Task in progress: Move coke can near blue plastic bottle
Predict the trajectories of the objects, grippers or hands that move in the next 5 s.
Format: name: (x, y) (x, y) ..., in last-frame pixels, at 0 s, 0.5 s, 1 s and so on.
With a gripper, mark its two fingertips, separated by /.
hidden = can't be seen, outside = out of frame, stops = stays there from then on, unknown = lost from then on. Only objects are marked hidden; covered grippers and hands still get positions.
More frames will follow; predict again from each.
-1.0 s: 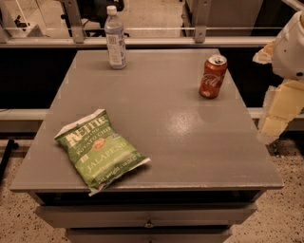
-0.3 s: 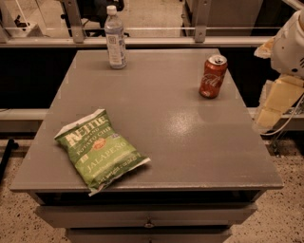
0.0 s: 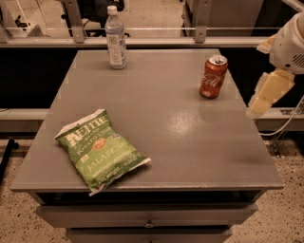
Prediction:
red Coca-Cola can: (213, 77) (213, 77) (213, 77) (213, 77) (213, 77) (214, 76) (217, 73) (214, 74) (213, 74) (191, 67) (165, 56)
robot gripper: (250, 115)/(258, 48) (242, 104)/(258, 47) (231, 100)/(249, 51) (218, 100)/(235, 59) (207, 99)/(221, 63) (200, 91)/(215, 65) (201, 82)/(211, 65) (199, 82)/(209, 66) (199, 82)/(209, 66) (178, 75)/(187, 60) (153, 64)/(161, 51)

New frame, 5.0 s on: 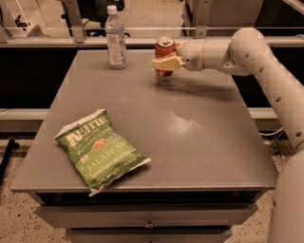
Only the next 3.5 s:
red Coca-Cola can: (165, 56) (150, 50) (138, 49) (135, 50) (133, 51) (139, 54) stops
robot gripper: (153, 64)/(161, 51) (139, 57)/(147, 44) (127, 56)/(135, 44) (123, 56)/(131, 44) (122, 58)/(130, 46) (124, 64)/(137, 39) (135, 63)/(151, 33) (151, 60)/(168, 27)

